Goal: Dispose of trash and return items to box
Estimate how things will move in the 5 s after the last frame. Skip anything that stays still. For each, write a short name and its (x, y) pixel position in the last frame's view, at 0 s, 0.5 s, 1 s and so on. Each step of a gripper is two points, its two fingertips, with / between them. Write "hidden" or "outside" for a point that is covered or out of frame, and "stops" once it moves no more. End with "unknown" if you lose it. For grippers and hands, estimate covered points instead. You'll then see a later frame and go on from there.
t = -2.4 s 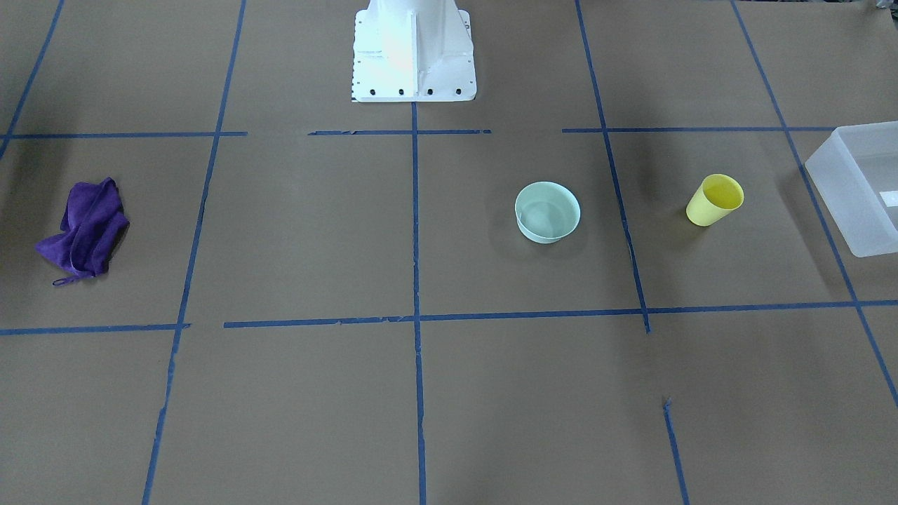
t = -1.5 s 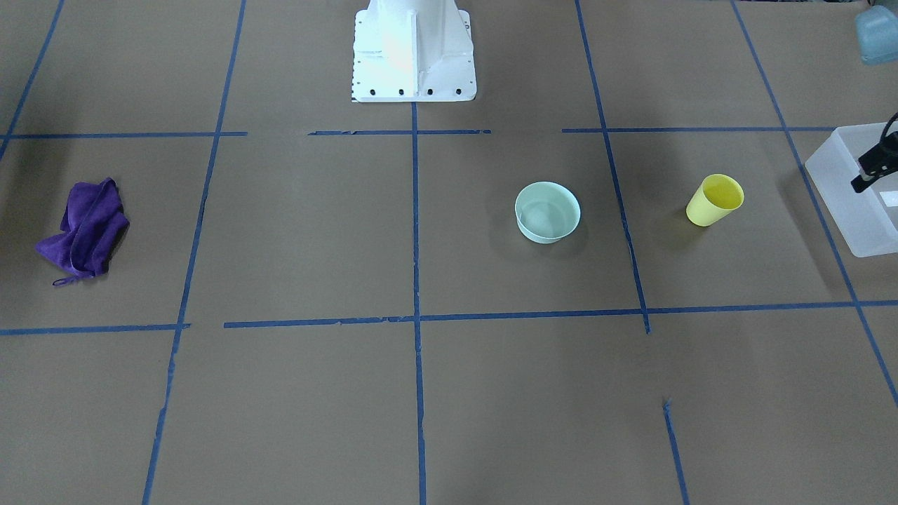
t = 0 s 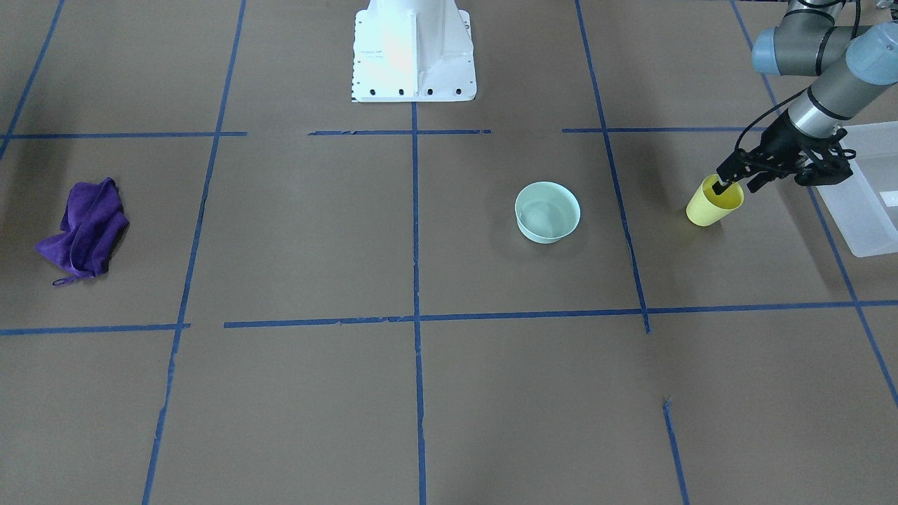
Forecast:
yellow cup: (714, 201) (711, 199) (720, 196) (752, 191) (795, 188) (870, 195) hidden hidden hidden hidden hidden
robot's left gripper: (749, 188)/(714, 190) (731, 198)/(724, 199) (718, 194)/(717, 194) (727, 184)/(725, 183) (810, 191)/(808, 191) outside outside outside outside outside outside
robot's right gripper: outside outside outside outside outside outside (7, 240)/outside (39, 248)/outside (83, 254)/(29, 258) (83, 247)/(29, 251) (78, 245)/(28, 248)

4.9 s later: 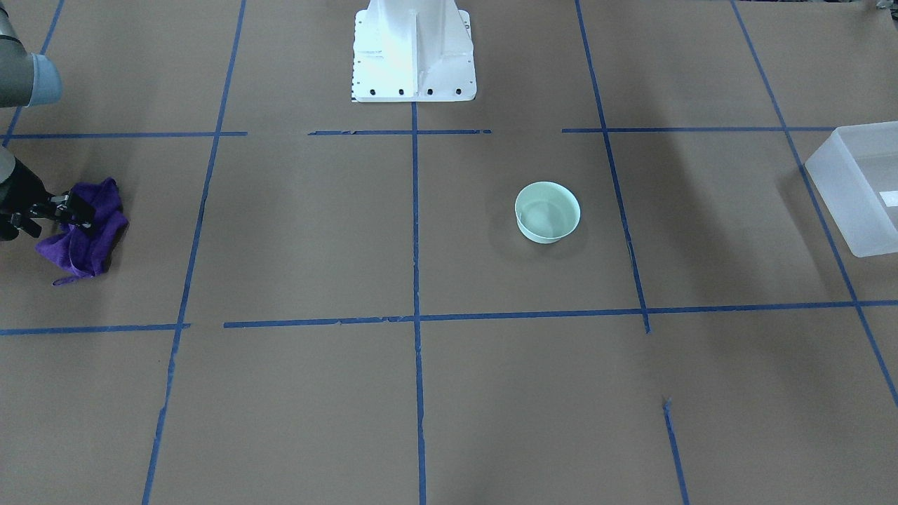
yellow cup: hidden hidden hidden (896, 191) (890, 193) (884, 196) stops
purple cloth: (86, 230) (79, 233) (69, 236) (32, 243) hidden hidden hidden hidden hidden hidden hidden
robot's left gripper: outside outside outside outside outside outside/(892, 189) outside (895, 192)/(844, 191) (781, 191)/(742, 189) (667, 192)/(632, 191) (587, 191)/(551, 195)
robot's right gripper: (79, 245)/(25, 248) (69, 249)/(48, 250) (51, 249)/(48, 249) (5, 243)/(1, 243) outside outside outside outside outside outside outside

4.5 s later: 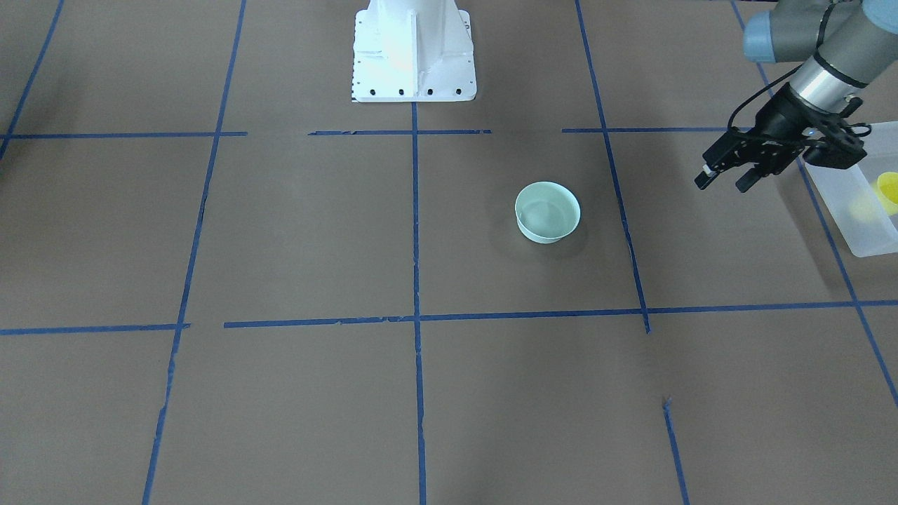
pale green bowl: (547, 212) (547, 212) (547, 212) (544, 210) (574, 208) (615, 208) hidden hidden hidden hidden hidden
robot's left gripper: (676, 192)/(641, 192) (590, 190)/(555, 194) (576, 197)/(542, 204) (568, 207)/(557, 209) (569, 198)/(568, 199) (631, 208)/(630, 208) (732, 218)/(731, 218) (871, 226)/(870, 226) outside outside outside

